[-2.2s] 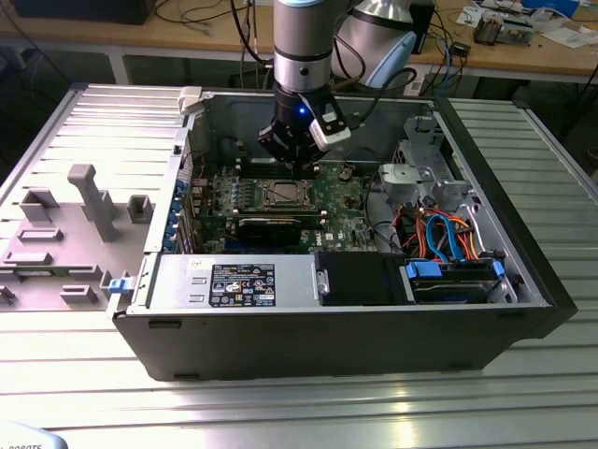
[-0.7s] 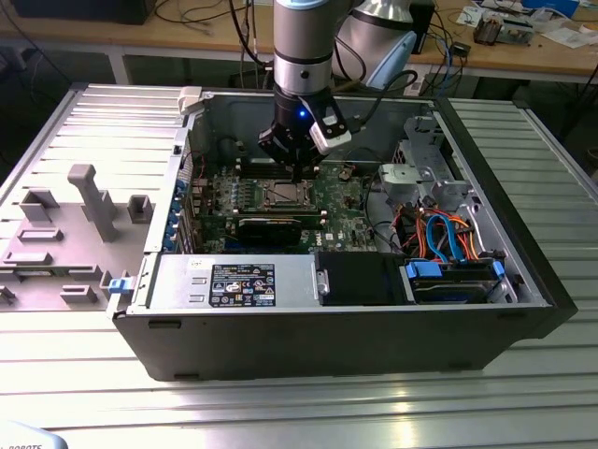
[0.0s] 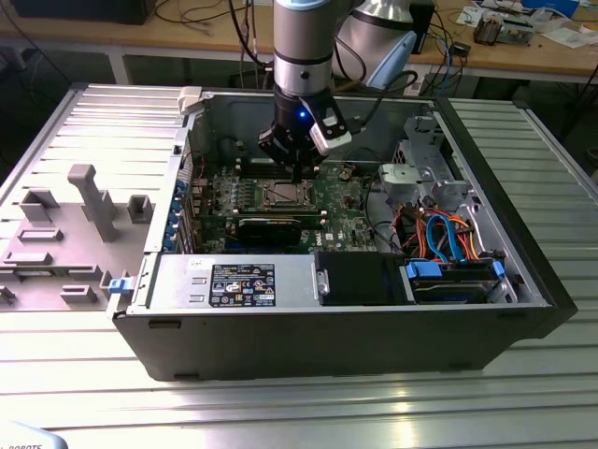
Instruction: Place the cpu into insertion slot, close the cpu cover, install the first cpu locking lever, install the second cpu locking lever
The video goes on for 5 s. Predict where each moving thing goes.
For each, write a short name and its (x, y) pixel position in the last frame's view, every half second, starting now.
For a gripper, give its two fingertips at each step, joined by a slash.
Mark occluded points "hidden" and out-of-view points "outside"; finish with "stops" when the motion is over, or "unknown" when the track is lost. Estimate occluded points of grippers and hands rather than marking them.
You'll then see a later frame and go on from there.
gripper: (297, 181)/(297, 181) (298, 186)/(297, 186) (298, 186)/(297, 186) (298, 186)/(297, 186) (298, 186)/(297, 186) (298, 186)/(297, 186) (298, 189)/(297, 189) (298, 193)/(297, 193) (297, 195)/(297, 195) stops

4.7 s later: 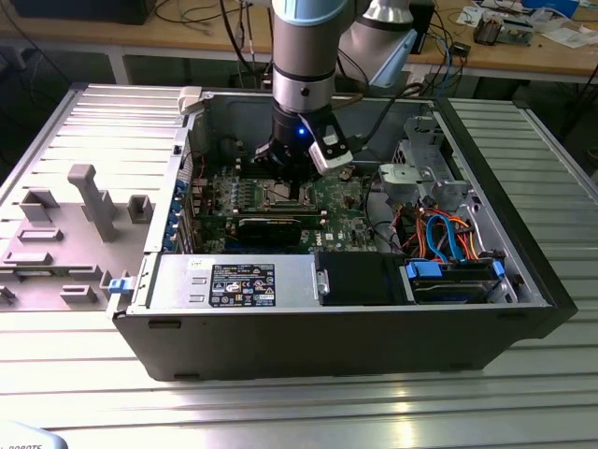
second metal cpu locking lever: (283, 195) (283, 196) (283, 199) (282, 203) stops
gripper: (295, 197)/(294, 197) (294, 198)/(294, 198) (291, 199)/(290, 198) (281, 199)/(280, 199) (274, 201)/(273, 201) (266, 202)/(266, 202) stops

